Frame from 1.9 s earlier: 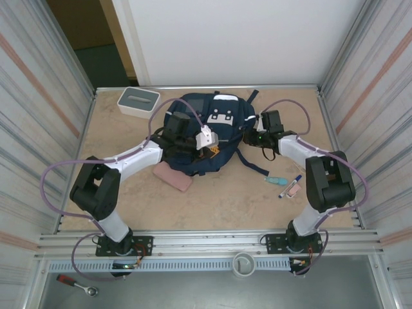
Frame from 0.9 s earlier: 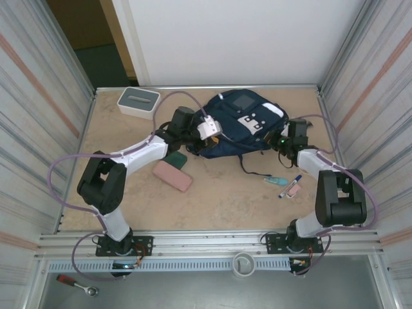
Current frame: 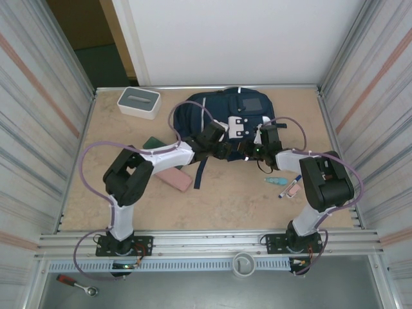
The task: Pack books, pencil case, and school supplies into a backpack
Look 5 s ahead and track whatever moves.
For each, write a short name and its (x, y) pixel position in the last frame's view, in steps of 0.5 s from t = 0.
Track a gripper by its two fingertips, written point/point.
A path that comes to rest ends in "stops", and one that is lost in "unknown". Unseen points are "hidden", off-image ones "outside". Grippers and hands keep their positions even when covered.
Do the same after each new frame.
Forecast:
left gripper: (231, 147)/(228, 156) (235, 153)/(230, 160) (235, 154)/(230, 162) (235, 154)/(229, 162) (232, 151)/(228, 159) (228, 148)/(225, 156) (225, 146)/(222, 154) (221, 144)/(219, 152) (220, 144)/(217, 153) (220, 147)/(217, 155) (220, 149)/(216, 157)

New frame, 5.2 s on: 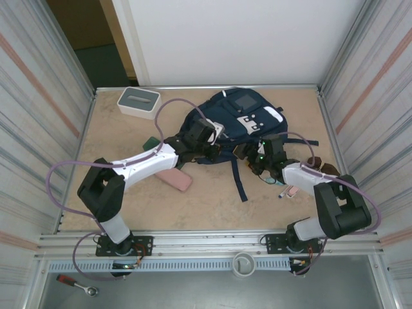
navy backpack: (233, 126) (234, 129) (235, 131) (236, 133) (238, 135) (239, 136) (239, 137) (239, 138) (235, 141) (232, 141) (230, 139)
left gripper: (220, 150)/(216, 158) (218, 148)/(215, 156) (216, 146)/(213, 155) (214, 144)/(211, 153) (208, 140)/(205, 148) (202, 135)/(199, 144) (201, 133)/(199, 142) (203, 133)/(201, 142) (200, 131)/(198, 140) (200, 134)/(198, 143) (202, 137)/(200, 146)
right gripper: (237, 146)/(234, 154) (234, 148)/(232, 158) (231, 151)/(231, 161) (228, 153)/(229, 164) (235, 150)/(238, 161) (242, 147)/(246, 158) (224, 144)/(228, 155) (216, 141)/(221, 151) (225, 136)/(230, 145) (229, 134)/(234, 143) (223, 141)/(229, 149)

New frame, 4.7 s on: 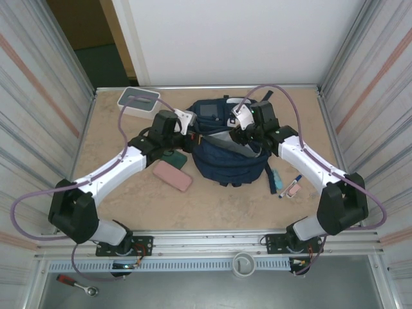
navy backpack: (230, 140) (230, 139) (229, 140) (228, 140) (229, 136) (230, 133) (231, 132) (231, 132) (232, 132) (232, 132) (229, 135)
pink pencil case: (173, 176) (173, 176) (173, 176) (173, 176) (173, 176) (173, 176) (173, 176) (173, 177) (168, 181) (160, 187) (172, 171)
left gripper: (201, 136)/(199, 144) (201, 136)/(199, 145) (193, 131)/(191, 140) (185, 126)/(183, 135) (176, 137)/(175, 147) (174, 154)/(174, 164) (183, 162)/(181, 173) (192, 169)/(189, 181) (189, 175)/(186, 187) (177, 179)/(176, 192) (186, 174)/(182, 186)
right gripper: (230, 133)/(235, 142) (221, 142)/(227, 151) (220, 138)/(226, 147) (220, 134)/(226, 143) (213, 131)/(219, 141) (208, 132)/(213, 142) (210, 135)/(215, 145) (212, 138)/(218, 148) (212, 141)/(218, 150) (210, 143)/(217, 151) (212, 129)/(219, 139)

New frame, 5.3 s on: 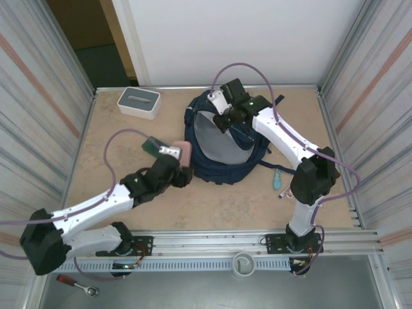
pink pencil case: (180, 160) (211, 137) (219, 129) (225, 129) (227, 131) stops
dark green case: (164, 153) (162, 154) (162, 154) (162, 154) (162, 154) (162, 154) (160, 156) (160, 166) (160, 174) stops
left gripper: (192, 171)/(185, 183) (221, 139)/(217, 150) (226, 128)/(226, 139) (227, 129)/(227, 139) (200, 139)/(199, 150) (179, 143)/(178, 155) (175, 143)/(173, 156) (171, 152)/(169, 164) (175, 162)/(174, 174) (192, 175)/(187, 186) (185, 183)/(176, 192)
right gripper: (214, 120)/(221, 130) (221, 103)/(224, 114) (219, 97)/(220, 107) (220, 98)/(221, 108) (222, 102)/(223, 112) (223, 105)/(225, 115) (223, 106)/(224, 115) (222, 107)/(224, 117) stops

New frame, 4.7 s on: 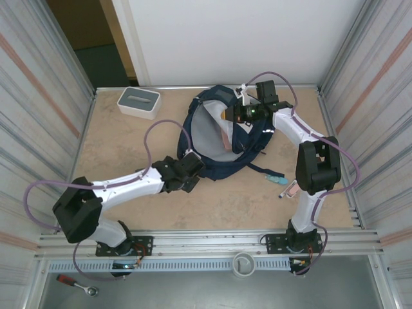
dark green case: (160, 174) (160, 173) (151, 164) (144, 159) (174, 145) (199, 131) (209, 127) (214, 132) (218, 128) hidden hidden
left gripper: (198, 180)/(189, 191) (178, 184)/(169, 192) (165, 165)/(158, 176) (159, 153)/(156, 164) (186, 138)/(184, 149) (208, 125)/(207, 136) (219, 121)/(217, 131) (218, 132)/(216, 142) (218, 124)/(216, 134) (201, 130)/(201, 140) (193, 139)/(192, 150)
right gripper: (221, 111)/(223, 120) (223, 110)/(225, 119) (223, 110)/(225, 119) (223, 110)/(225, 119) (221, 107)/(223, 116) (222, 104)/(224, 113) (225, 101)/(226, 110) (225, 101)/(226, 110) (223, 105)/(224, 114) (242, 114)/(248, 125) (253, 119)/(264, 132)

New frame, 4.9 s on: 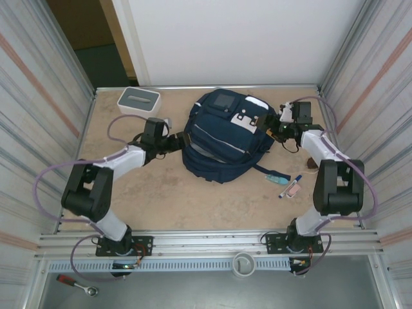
navy backpack: (228, 135) (215, 135) (204, 135) (202, 135) (206, 132) stops
left gripper: (189, 135)/(189, 145) (209, 159)/(207, 169) (219, 171)/(215, 181) (185, 136)/(181, 146) (183, 131)/(180, 141) (205, 163)/(199, 172) (211, 167)/(205, 174) (207, 160)/(202, 167) (206, 157)/(201, 164) (206, 154)/(199, 161) (205, 153)/(199, 160)
right gripper: (257, 121)/(268, 134) (238, 112)/(249, 125) (222, 113)/(232, 124) (220, 150)/(224, 160) (233, 152)/(232, 161) (250, 120)/(248, 128) (254, 127)/(252, 136) (243, 142)/(241, 153) (229, 150)/(231, 155) (216, 159)/(220, 157) (213, 157)/(218, 155)

